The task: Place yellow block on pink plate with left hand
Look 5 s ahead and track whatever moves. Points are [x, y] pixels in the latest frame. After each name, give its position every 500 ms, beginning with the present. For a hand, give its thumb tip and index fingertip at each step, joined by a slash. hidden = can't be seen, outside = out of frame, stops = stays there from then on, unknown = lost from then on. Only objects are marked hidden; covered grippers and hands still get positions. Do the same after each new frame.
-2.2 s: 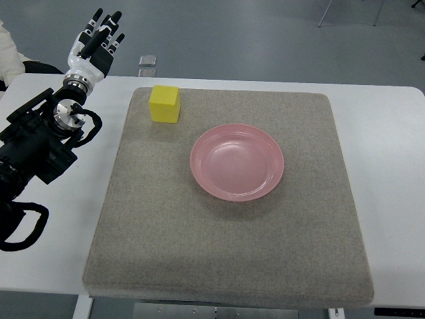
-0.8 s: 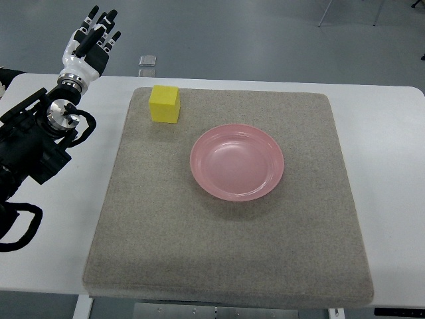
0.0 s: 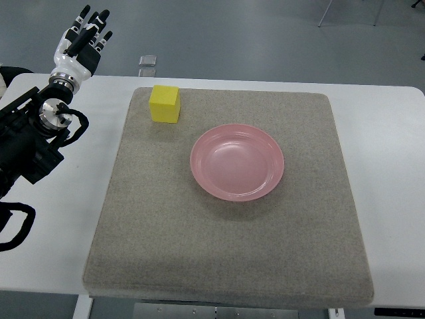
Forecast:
yellow block: [165, 104] [165, 104] [165, 104] [165, 104] [165, 104] [165, 104] [165, 104] [166, 104] [166, 104] [164, 107] [176, 102]
left robot hand: [108, 11]/[89, 6] [110, 11]/[92, 6] [111, 12]/[93, 7] [138, 9]/[116, 3] [172, 44]/[160, 15] [169, 85]/[180, 43] [158, 104]/[180, 65] [160, 118]/[184, 82] [160, 123]/[184, 88] [163, 116]/[179, 95] [176, 110]/[191, 91]

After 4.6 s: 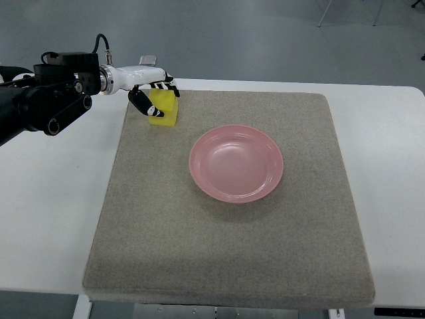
yellow block: [163, 107] [178, 102] [205, 109] [234, 134] [237, 148] [236, 152] stops
left robot hand: [163, 115]/[179, 96] [179, 109]/[193, 90] [205, 116]/[221, 99] [232, 141]/[252, 125] [234, 157]/[259, 137] [228, 164]/[264, 133] [216, 159]/[256, 121] [192, 131]/[225, 88] [172, 97]/[185, 49] [163, 74]/[158, 32] [155, 55]/[143, 28]

